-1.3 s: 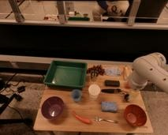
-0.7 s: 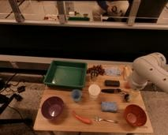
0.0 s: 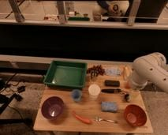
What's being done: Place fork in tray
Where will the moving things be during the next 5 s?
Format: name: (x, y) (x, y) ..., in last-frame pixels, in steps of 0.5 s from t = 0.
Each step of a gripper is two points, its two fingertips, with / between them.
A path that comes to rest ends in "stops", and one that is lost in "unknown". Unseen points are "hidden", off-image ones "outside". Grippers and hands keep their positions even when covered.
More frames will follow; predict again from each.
robot's right gripper: (131, 99)/(126, 80) (131, 99)/(126, 80) (131, 99)/(126, 80) (131, 99)/(126, 80) (130, 100)/(125, 81) (126, 105)/(120, 84) (123, 110)/(117, 89) (122, 119)/(115, 96) (120, 127)/(112, 103) (120, 127)/(112, 103) (119, 132)/(111, 107)

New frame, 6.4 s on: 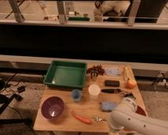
robot's right gripper: outside/(107, 116) outside/(103, 117) outside/(101, 116) outside/(102, 114) (108, 133)/(103, 113) outside/(104, 114) (108, 133)/(103, 114) (107, 132)/(103, 116) (107, 132)/(103, 117) (106, 129)/(104, 119) (104, 126)/(102, 121)

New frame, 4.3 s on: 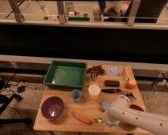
metal fork: (106, 121) (105, 122) (105, 124) (105, 124) (100, 120) (95, 116) (89, 112) (88, 109) (85, 105) (82, 99) (78, 93)
robot's right gripper: (106, 131)/(103, 118) (105, 129)/(103, 119) (104, 125)/(103, 123) (103, 124)/(103, 122) (102, 122)/(101, 120) (97, 117)/(97, 116) (87, 113)/(87, 111) (85, 107)/(84, 106) (85, 107)/(84, 106) (83, 105)/(83, 104) (75, 92)/(75, 90)

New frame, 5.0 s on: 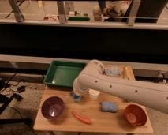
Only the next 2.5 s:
metal fork: (78, 93) (72, 83) (67, 78) (64, 76) (67, 72) (69, 70)
robot's right gripper: (75, 92)/(75, 90) (71, 81)/(70, 80) (65, 76)/(65, 75) (64, 75)/(63, 74) (65, 72)/(65, 71) (66, 70)/(65, 69)

